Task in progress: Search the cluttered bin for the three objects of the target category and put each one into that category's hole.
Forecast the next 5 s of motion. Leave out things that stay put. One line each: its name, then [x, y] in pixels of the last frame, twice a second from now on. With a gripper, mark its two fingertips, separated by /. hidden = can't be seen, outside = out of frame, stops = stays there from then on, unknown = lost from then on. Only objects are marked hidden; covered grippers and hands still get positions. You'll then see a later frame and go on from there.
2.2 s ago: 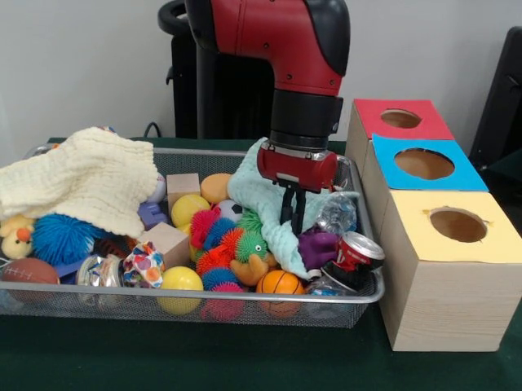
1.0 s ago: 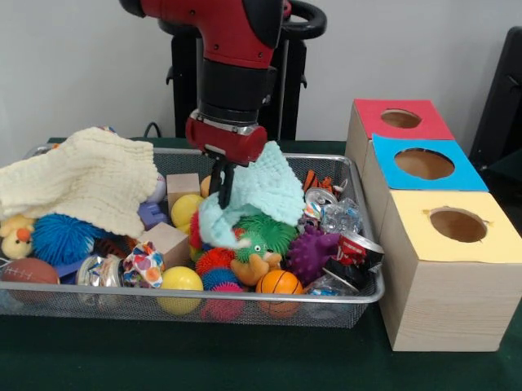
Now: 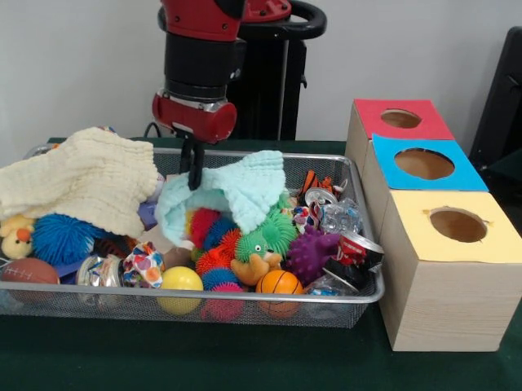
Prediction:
mint green cloth: [224, 193] [174, 186] [128, 166] [121, 162] [123, 191] stops
gripper: [186, 182]/[186, 182] [138, 159]/[138, 159] [94, 125]/[94, 125] [82, 110]/[82, 110] [96, 113]/[75, 106] [123, 123]/[100, 116] [194, 131]/[167, 126] [238, 140]/[209, 136] [251, 148]/[224, 144] [280, 157]/[252, 154] [321, 154]/[292, 153]

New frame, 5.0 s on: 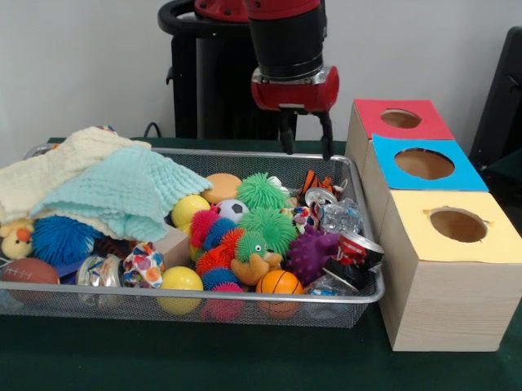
gripper: [321, 154]/[292, 153] [351, 155]/[320, 154] [362, 155]/[331, 154] [334, 156]/[304, 152] [302, 158]/[273, 152] [325, 175]/[296, 167] [338, 209]/[309, 199] [325, 220]/[297, 209] [308, 236]/[281, 225] [303, 251]/[277, 240] [315, 255]/[289, 244]

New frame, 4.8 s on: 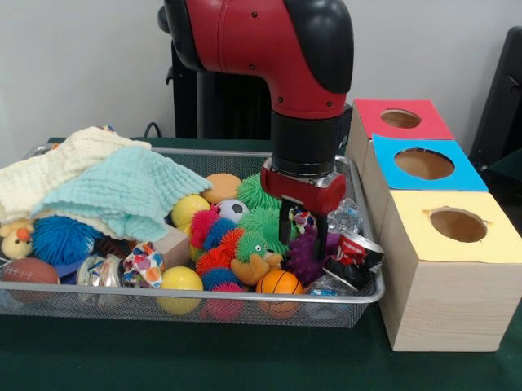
gripper: [309, 255]/[283, 244] [317, 248]/[291, 238] [321, 238]/[293, 228] [326, 225]/[297, 216] [336, 223]/[307, 214] [356, 216]/[328, 208] [364, 212]/[337, 204] [349, 213]/[323, 205] [340, 213]/[314, 205] [339, 226]/[314, 219] [341, 240]/[316, 233]

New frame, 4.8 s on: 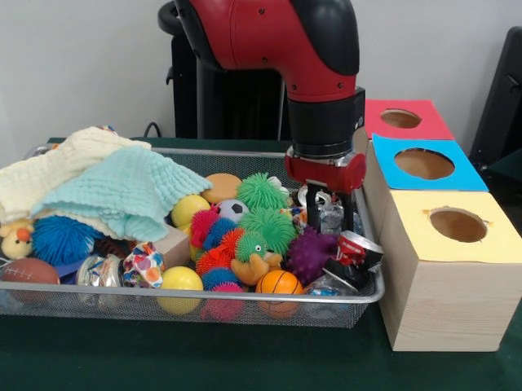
crushed clear plastic bottle: [337, 220] [336, 216] [337, 215] [338, 214] [337, 199] [336, 182] [337, 176] [335, 171] [334, 166] [337, 156] [341, 143]
purple spiky toy: [313, 254] [313, 253] [314, 252] [315, 251] [319, 242] [326, 235] [327, 231] [328, 227] [329, 223] [330, 215] [335, 205]
crushed red and black can: [354, 260] [350, 257] [350, 257] [350, 257] [347, 254] [344, 256] [344, 256] [343, 256] [343, 256] [338, 258] [326, 261]
multicoloured patterned fabric toy: [301, 219] [300, 218] [300, 218] [300, 217] [301, 215] [303, 211] [302, 209] [302, 206] [302, 202] [303, 192] [302, 187]
gripper: [340, 235]/[315, 228] [342, 240]/[321, 235] [331, 238]/[327, 237] [333, 237]/[328, 236] [332, 223]/[328, 222] [335, 204]/[330, 203] [336, 199]/[332, 198] [335, 194]/[331, 192] [333, 189]/[328, 187] [342, 181]/[337, 179] [345, 173]/[340, 172]

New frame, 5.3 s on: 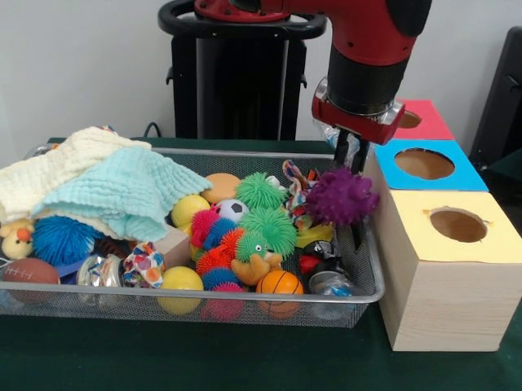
crushed clear plastic bottle: [343, 136] [344, 124] [346, 117] [347, 112] [347, 104] [335, 95] [295, 96] [246, 98] [235, 99] [241, 102] [238, 123]
purple spiky toy: [341, 198] [340, 187] [340, 180] [340, 175] [339, 168] [327, 161] [286, 161] [233, 162] [223, 162] [230, 164] [237, 189]
gripper: [345, 167]/[340, 165] [347, 153]/[342, 151] [348, 149]/[343, 147] [349, 145]/[344, 143] [346, 135]/[341, 133] [340, 128]/[334, 125] [294, 127]/[289, 125] [234, 128]/[229, 125] [222, 127]/[218, 124] [231, 129]/[226, 126] [242, 149]/[237, 147]

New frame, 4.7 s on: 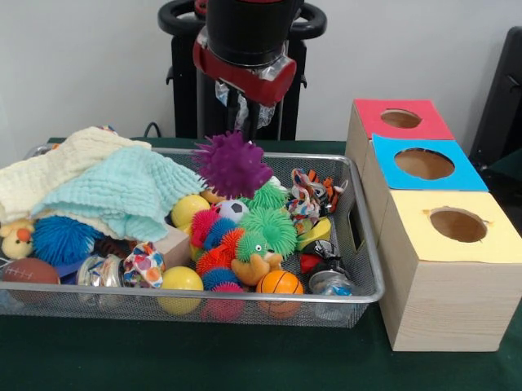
crushed clear plastic bottle: [244, 104] [233, 135] [221, 155] [223, 164] [229, 166] [223, 166] [212, 161] [205, 150] [217, 138] [228, 130] [222, 120]
purple spiky toy: [233, 165] [239, 203] [248, 225] [259, 234] [266, 237] [260, 235] [248, 229] [239, 214] [251, 197] [260, 189] [253, 180]
gripper: [237, 133]/[232, 130] [243, 168]/[236, 168] [250, 191]/[244, 193] [268, 193]/[262, 195] [272, 199]/[266, 202] [265, 197]/[259, 199] [254, 194]/[248, 197] [241, 173]/[235, 175] [259, 160]/[253, 163] [270, 156]/[264, 158] [255, 147]/[250, 148]

